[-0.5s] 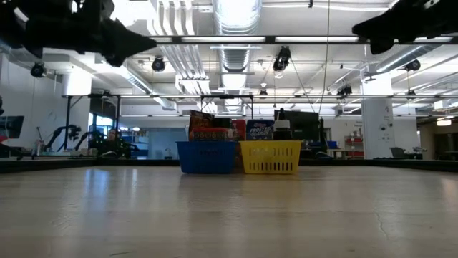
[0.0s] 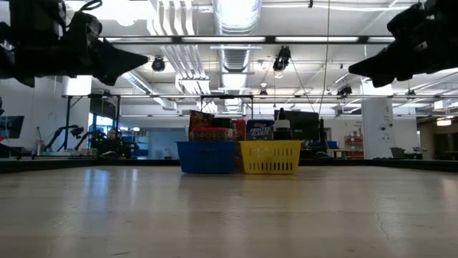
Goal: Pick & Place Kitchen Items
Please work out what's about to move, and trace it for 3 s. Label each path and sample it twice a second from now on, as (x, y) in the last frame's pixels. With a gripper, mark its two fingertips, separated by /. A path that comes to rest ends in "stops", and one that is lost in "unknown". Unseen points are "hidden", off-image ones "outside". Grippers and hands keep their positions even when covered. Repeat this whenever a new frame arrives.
robot's left gripper: (147, 58)/(147, 58) (144, 74)/(143, 74) (144, 78)/(143, 77) stops
robot's right gripper: (348, 70)/(348, 70) (361, 91)/(361, 91) (357, 103)/(357, 103) (357, 105)/(357, 105) (358, 116)/(358, 116) stops

